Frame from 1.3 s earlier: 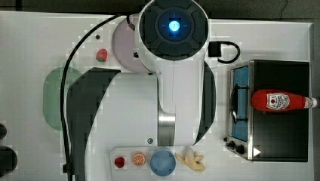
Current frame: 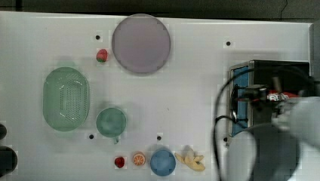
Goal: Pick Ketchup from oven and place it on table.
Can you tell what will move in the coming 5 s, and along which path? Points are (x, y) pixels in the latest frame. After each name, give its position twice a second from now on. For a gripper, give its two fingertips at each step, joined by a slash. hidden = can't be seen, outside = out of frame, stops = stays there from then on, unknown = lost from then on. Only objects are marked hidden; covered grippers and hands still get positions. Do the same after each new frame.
red ketchup bottle: (282, 101) hidden hidden hidden hidden hidden (176, 64) (181, 80) (184, 94) hidden hidden
gripper: (263, 134)/(253, 102) (294, 118)/(291, 89) (276, 117)/(274, 92) (284, 113)/(284, 96) (293, 103)/(292, 83) (239, 82)/(229, 59) (163, 91)/(150, 76) (172, 115)/(163, 102) (178, 105)/(168, 90) (171, 105)/(156, 87) (181, 83)/(161, 56)

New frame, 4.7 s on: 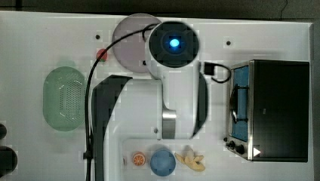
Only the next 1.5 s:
gripper: (177, 87)/(158, 64) (175, 83)/(153, 56) (182, 91)/(161, 63) (184, 94)/(163, 67)

